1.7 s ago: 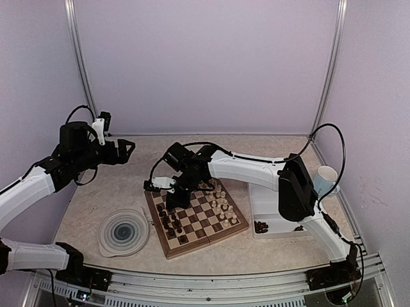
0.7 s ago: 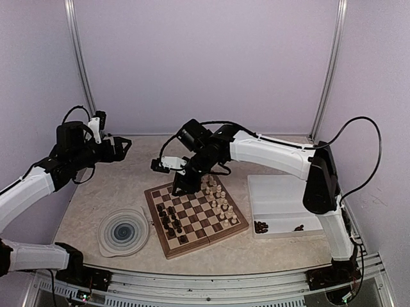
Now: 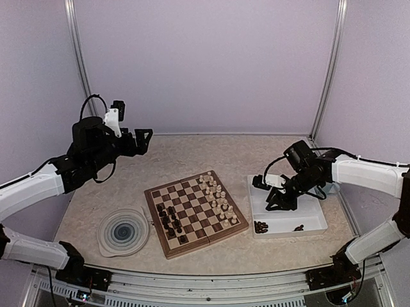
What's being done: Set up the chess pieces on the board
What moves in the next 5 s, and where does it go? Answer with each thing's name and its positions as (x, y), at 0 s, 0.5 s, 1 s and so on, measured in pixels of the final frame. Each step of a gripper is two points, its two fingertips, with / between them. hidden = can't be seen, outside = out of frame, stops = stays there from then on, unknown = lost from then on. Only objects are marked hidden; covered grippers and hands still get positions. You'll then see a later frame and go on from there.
dark chess pawn: (263, 226) (261, 225) (260, 224) (262, 210) (262, 191) (258, 183) (257, 184) (262, 192) (276, 230) (279, 232) (279, 232)
robot's left gripper: (126, 130)/(150, 131) (155, 129)/(171, 132) (171, 141)/(188, 147) (200, 159)/(215, 165) (230, 178)/(241, 182) (251, 180)/(258, 181) (254, 182)/(259, 182) (258, 180)/(259, 180) (254, 181)/(255, 181) (237, 167)/(244, 168) (227, 170)/(235, 171)
robot's right gripper: (267, 209)/(268, 202) (268, 228)/(267, 221) (263, 230)/(262, 226) (270, 220)/(269, 217) (263, 195)/(263, 192) (257, 188)/(257, 184) (256, 189)/(256, 186) (258, 188)/(259, 180) (268, 179)/(269, 168) (271, 221)/(271, 215) (261, 231)/(261, 223)

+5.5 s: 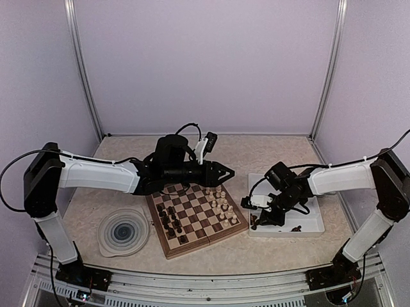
dark chess piece: (255, 224) (254, 224) (254, 224) (254, 223) (255, 216) (261, 221) (263, 223) (264, 224) (265, 225) (265, 225) (265, 220)
tall dark chess piece: (253, 223) (253, 223) (252, 222) (253, 221) (255, 216) hidden (268, 226) (267, 225) (268, 226) (268, 226) (268, 219)
robot's left gripper: (225, 172)/(234, 174) (225, 175)/(234, 177) (225, 176)/(234, 178) (224, 177)/(233, 180) (225, 180)/(233, 183) (225, 186)/(234, 189) (225, 186)/(233, 189) (224, 186)/(233, 189) (223, 189)/(232, 192) (222, 191)/(231, 194) (223, 192)/(231, 196)
robot's right gripper: (261, 224)/(262, 219) (261, 227)/(261, 219) (253, 229)/(255, 222) (252, 226)/(254, 221) (255, 215)/(256, 211) (263, 223)/(263, 218) (268, 228)/(268, 223) (264, 223)/(264, 217) (264, 221)/(264, 217) (266, 220)/(266, 216) (268, 220)/(268, 218)

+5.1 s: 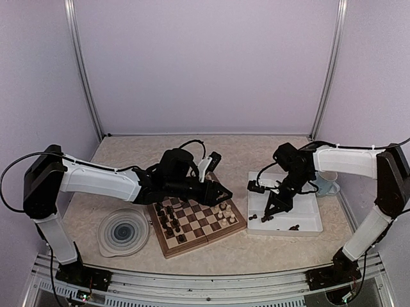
dark chess piece: (265, 219) (265, 192) (265, 178) (263, 170) (262, 167) (256, 164) (232, 167) (190, 193) (184, 205) stops
tall dark chess piece: (268, 218) (268, 192) (267, 180) (264, 176) (263, 178) (249, 181) (203, 159) (135, 130) (130, 136) (157, 153) (183, 170)
robot's left gripper: (223, 193)/(231, 196) (227, 192)/(236, 196) (244, 189)/(255, 195) (258, 171)/(268, 178) (261, 176)/(264, 179) (249, 185)/(252, 188) (203, 156)/(207, 158) (126, 129)/(130, 129) (126, 137)/(130, 137) (148, 147)/(150, 148) (181, 170)/(181, 171)
robot's right gripper: (267, 214)/(267, 212) (270, 181)/(270, 180) (270, 167)/(270, 166) (266, 168)/(266, 167) (265, 168)/(265, 167) (261, 161)/(261, 160) (235, 161)/(235, 160) (188, 196)/(188, 194) (184, 207)/(184, 200) (189, 194)/(188, 184) (204, 174)/(203, 161)

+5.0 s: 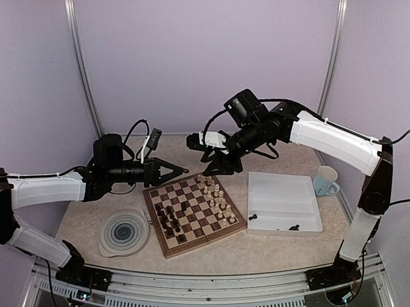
tall dark chess piece: (183, 170) (193, 164) (203, 163) (207, 154) (207, 153) (206, 154) (200, 187) (194, 225) stops
robot's left gripper: (181, 170)/(181, 171) (191, 166)/(190, 166) (203, 166)/(201, 164) (206, 156)/(204, 155) (208, 156)/(206, 154) (178, 152)/(175, 147) (127, 127)/(134, 125) (122, 144)/(130, 143) (123, 148)/(131, 147) (130, 156)/(140, 155) (165, 173)/(177, 178)
robot's right gripper: (204, 174)/(203, 161) (199, 168)/(197, 155) (199, 162)/(197, 153) (208, 158)/(207, 147) (208, 155)/(208, 151) (211, 153)/(211, 150) (192, 207)/(191, 204) (196, 226)/(195, 223) (194, 226)/(192, 220) (199, 228)/(193, 215) (244, 190)/(244, 176)

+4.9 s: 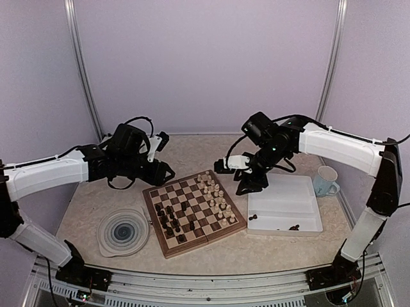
dark chess piece: (184, 206) (184, 206) (184, 205) (160, 192) (154, 196) stops
robot's left gripper: (162, 170)/(174, 175) (178, 192)/(186, 198) (184, 203)/(186, 204) (158, 188)/(160, 188) (154, 195)/(155, 196) (156, 195)/(158, 196) (153, 190)/(163, 194) (194, 191)/(202, 199) (192, 216)/(199, 224) (191, 222)/(195, 227) (190, 219)/(192, 221)
robot's right gripper: (238, 194)/(236, 180) (252, 184)/(253, 170) (252, 183)/(253, 169) (251, 184)/(252, 171) (250, 186)/(251, 173) stops

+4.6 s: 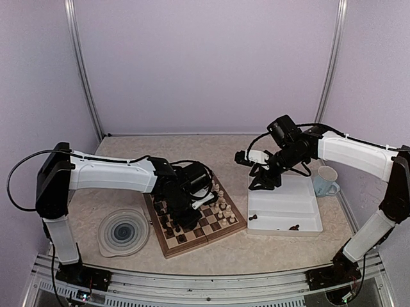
tall dark chess piece: (192, 225) (190, 216) (170, 194) (160, 195) (156, 198) (157, 203) stops
robot's left gripper: (191, 223)/(195, 227) (189, 214)/(191, 217) (156, 181)/(158, 182) (152, 191)/(155, 192) (154, 197)/(157, 199) (156, 201)/(158, 203) (156, 203)/(159, 205) (156, 203)/(162, 206) (153, 179)/(161, 183) (169, 158)/(178, 163) (172, 161)/(181, 166)
robot's right gripper: (251, 188)/(252, 175) (251, 188)/(252, 175) (250, 191)/(251, 178) (250, 192)/(251, 179) (250, 192)/(251, 180) (250, 192)/(251, 180) (250, 192)/(251, 180) (250, 192)/(251, 180) (258, 190)/(259, 178) (269, 219)/(269, 210) (259, 222)/(258, 214)

